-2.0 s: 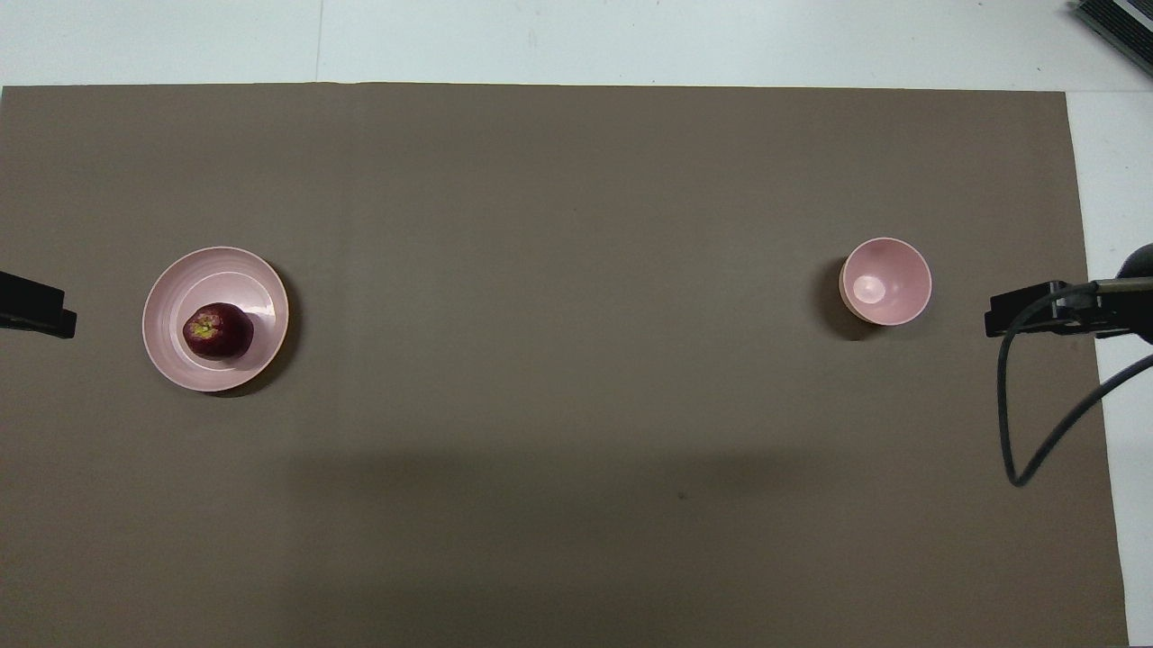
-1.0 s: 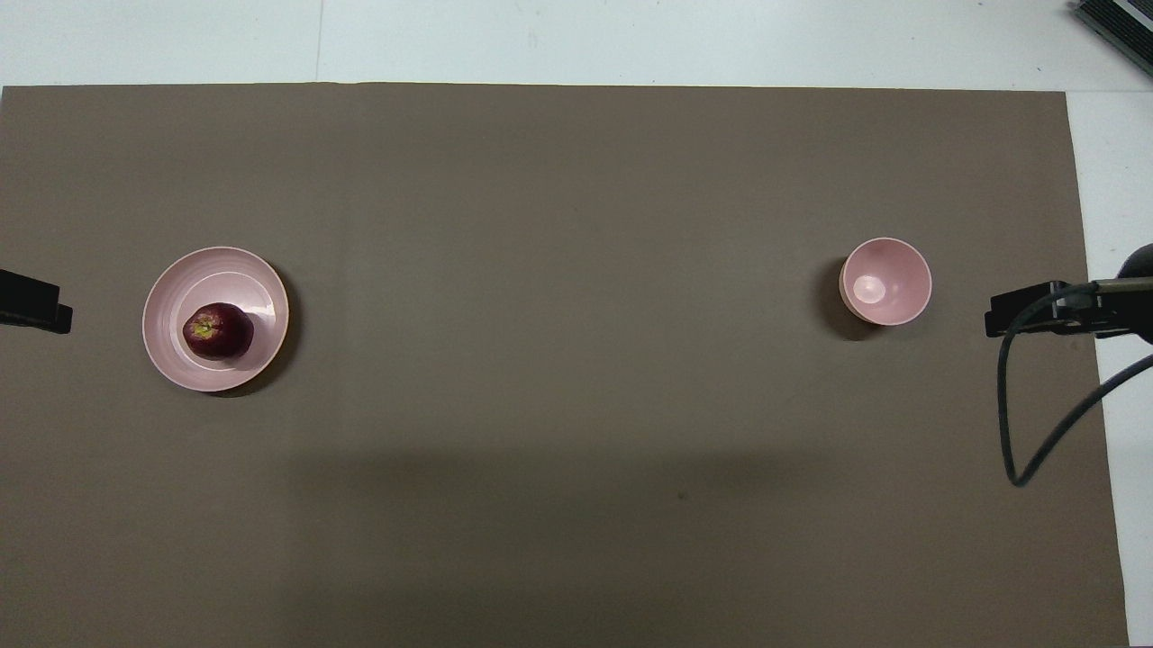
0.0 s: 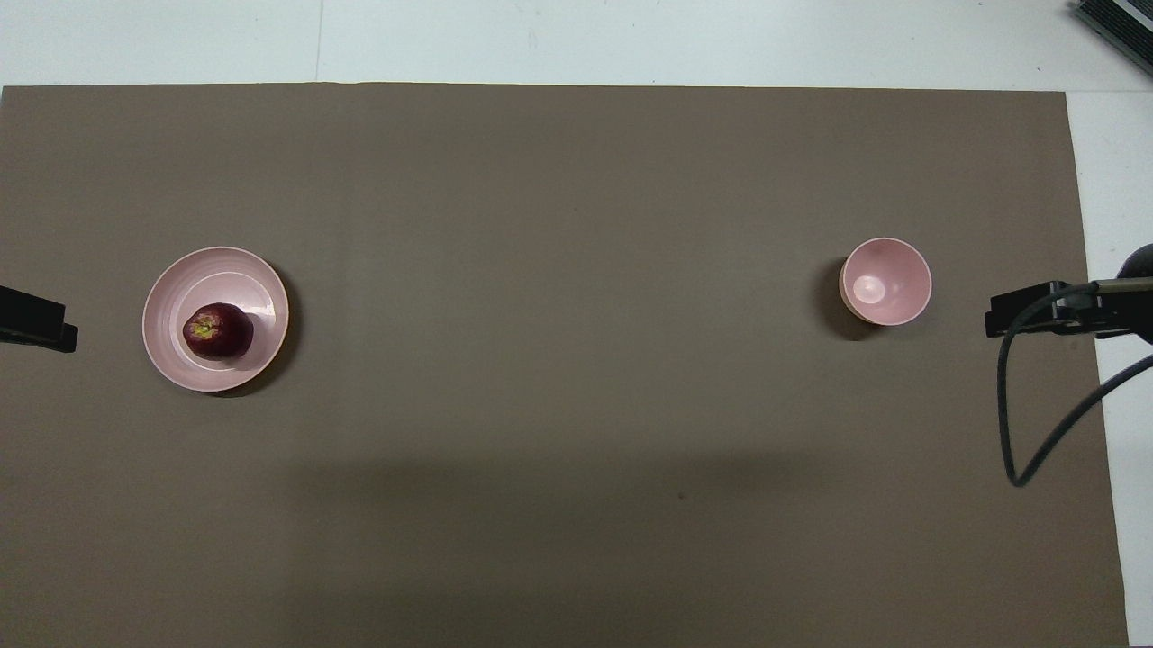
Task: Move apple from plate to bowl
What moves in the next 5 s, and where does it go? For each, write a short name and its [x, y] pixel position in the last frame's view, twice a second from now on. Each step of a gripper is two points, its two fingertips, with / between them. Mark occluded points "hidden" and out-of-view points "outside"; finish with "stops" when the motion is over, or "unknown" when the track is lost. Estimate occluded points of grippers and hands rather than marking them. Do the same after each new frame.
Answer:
dark red apple: [218, 331] [218, 331] [218, 331] [218, 331] [218, 331] [218, 331] [218, 331] [218, 331] [217, 330] [214, 325] [195, 315]
robot's left gripper: [64, 338]/outside [104, 323]/[4, 327] [146, 304]/[55, 308] [187, 312]/[107, 317] [225, 320]/[153, 324] [247, 328]/[180, 333] [259, 333]/[194, 337] [258, 333]/[197, 337] [255, 333]/[201, 336] [251, 327]/[197, 330] [236, 312]/[178, 315]

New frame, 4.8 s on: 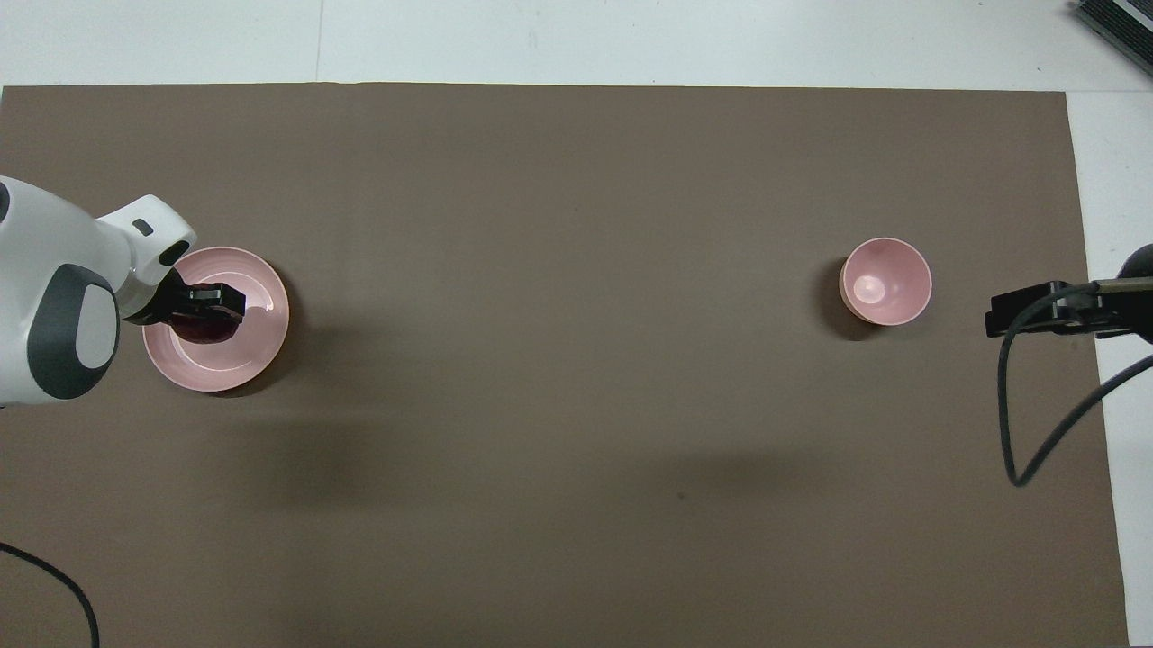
dark red apple: [204, 317] [177, 311] [208, 320] [272, 305] [318, 282] [343, 259] [370, 263] [417, 285] [439, 317] [447, 356] [447, 381]
robot's left gripper: [243, 316]/[187, 319] [216, 310]/[155, 313] [248, 310]/[191, 330] [309, 291]/[261, 332] [349, 245]/[316, 304] [363, 222]/[340, 291] [388, 221]/[370, 295] [439, 242]/[424, 319] [467, 277]/[448, 356] [471, 327]/[447, 404] [473, 343]/[446, 420]
robot's right gripper: [1120, 322]/[1011, 321] [1120, 323]/[1011, 321] [1061, 339]/[966, 334] [900, 337]/[838, 329] [757, 355]/[716, 362] [635, 355]/[597, 368] [573, 331]/[551, 343] [514, 333]/[493, 340] [488, 342]/[465, 345] [469, 353]/[444, 356] [469, 350]/[439, 357]

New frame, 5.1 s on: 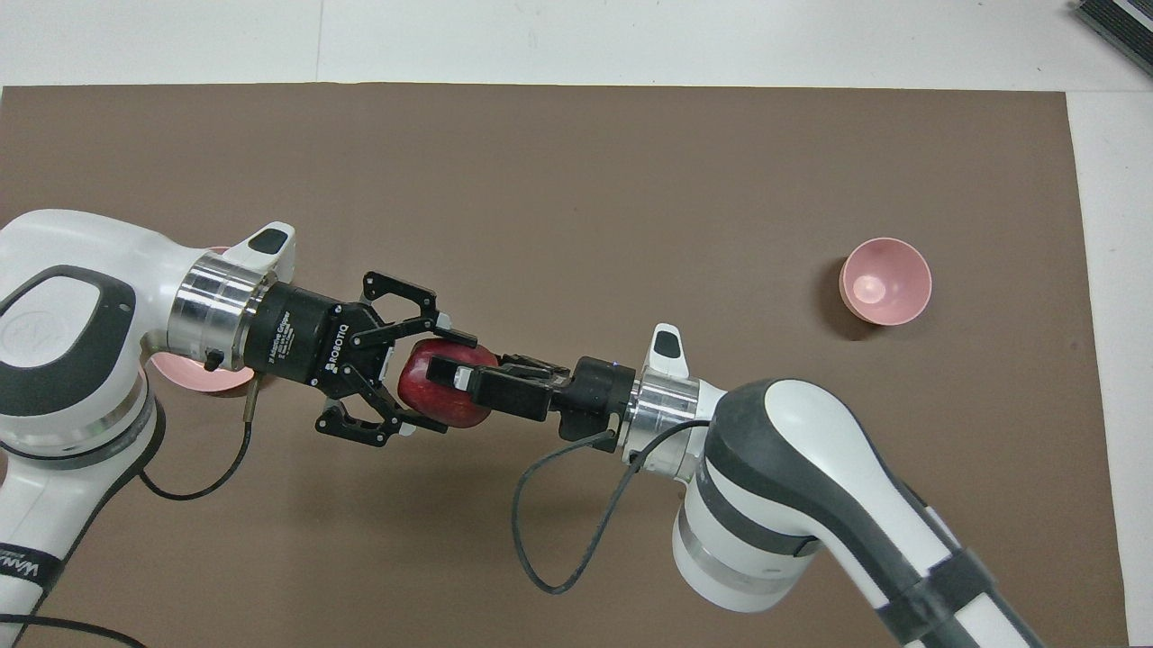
dark red apple: [449, 382] [449, 382] [458, 378] [527, 366] [654, 345] [787, 330] [879, 316] [898, 286] [893, 283] [881, 275] [876, 275]
robot's left gripper: [473, 344]/[446, 421] [474, 345]/[447, 422] [474, 338]/[442, 430] [461, 332]/[426, 417] [426, 329]/[382, 397] [386, 304]/[335, 362] [317, 278]/[248, 309] [241, 265]/[161, 267] [167, 270]/[68, 261] [162, 291]/[63, 283] [167, 291]/[69, 285]
robot's right gripper: [463, 357]/[432, 365] [454, 358]/[426, 365] [464, 353]/[435, 364] [530, 339]/[496, 362] [662, 317]/[627, 353] [802, 302]/[770, 346] [918, 303]/[866, 330] [950, 257]/[890, 275] [946, 268]/[890, 284] [951, 257]/[883, 276] [973, 264]/[899, 280]

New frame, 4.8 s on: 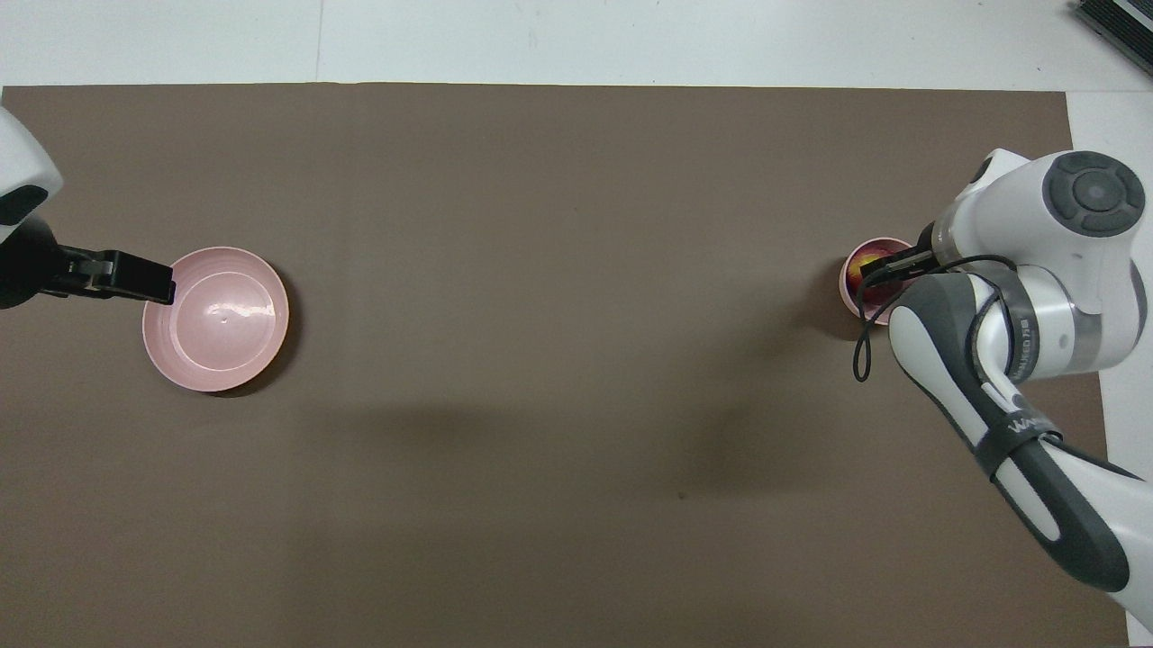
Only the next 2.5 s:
robot's right gripper: [962, 254]/[891, 273] [1001, 292]/[919, 293] [1050, 308]/[947, 305] [1116, 323]/[1009, 318] [1132, 327]/[1026, 319] [1135, 325]/[1029, 317]

